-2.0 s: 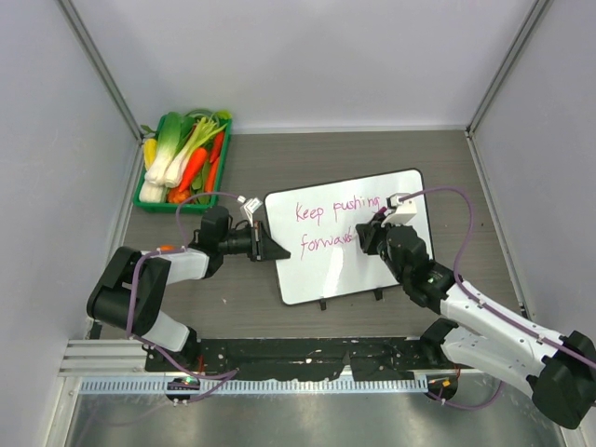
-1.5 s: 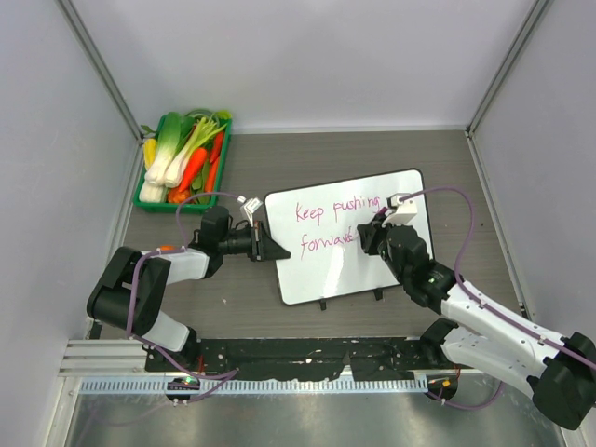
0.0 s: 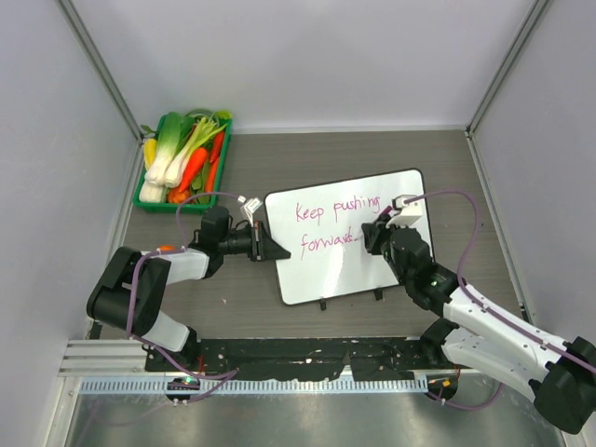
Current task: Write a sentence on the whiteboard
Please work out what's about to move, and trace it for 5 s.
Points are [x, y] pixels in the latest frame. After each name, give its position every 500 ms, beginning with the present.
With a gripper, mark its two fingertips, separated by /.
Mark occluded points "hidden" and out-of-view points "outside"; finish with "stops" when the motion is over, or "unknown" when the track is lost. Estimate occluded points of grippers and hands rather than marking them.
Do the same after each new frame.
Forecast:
white marker with magenta end: [373, 223] [376, 223] [372, 225] [368, 231] [366, 239] [368, 243] [369, 251] [374, 279] [379, 299] stops
robot's left gripper: [287, 255]/[289, 255] [287, 255]/[289, 255] [276, 258]/[286, 259] [259, 245]/[278, 248] [240, 184]/[265, 186] [246, 169]/[272, 171] [247, 181]/[272, 181] [247, 183]/[272, 183] [242, 185]/[269, 185] stops
robot's right gripper: [366, 225]/[370, 225] [366, 223]/[371, 223] [362, 228]/[366, 228] [357, 234]/[361, 234] [357, 242]/[360, 243] [360, 239]/[363, 241] [358, 253]/[360, 255] [369, 278]/[372, 281] [377, 299]/[379, 303] [376, 291]/[387, 315] [373, 285]/[386, 309]

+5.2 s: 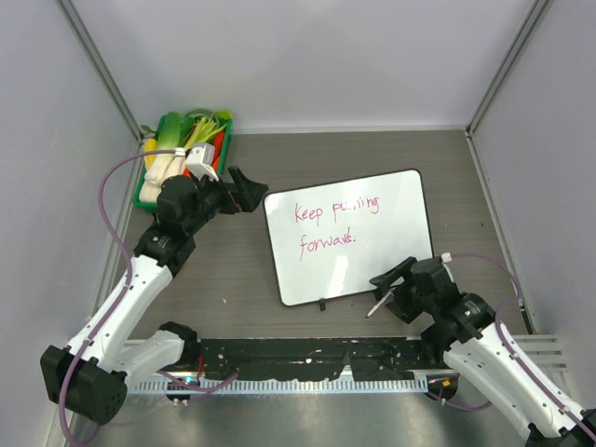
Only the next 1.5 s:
robot's left gripper: [238, 185]/[266, 185] [237, 185]/[265, 185] [238, 194]/[267, 191] [229, 195]/[260, 190]
robot's right gripper: [372, 281]/[388, 305] [366, 247]/[389, 262] [372, 228]/[400, 239] [372, 213]/[407, 220]

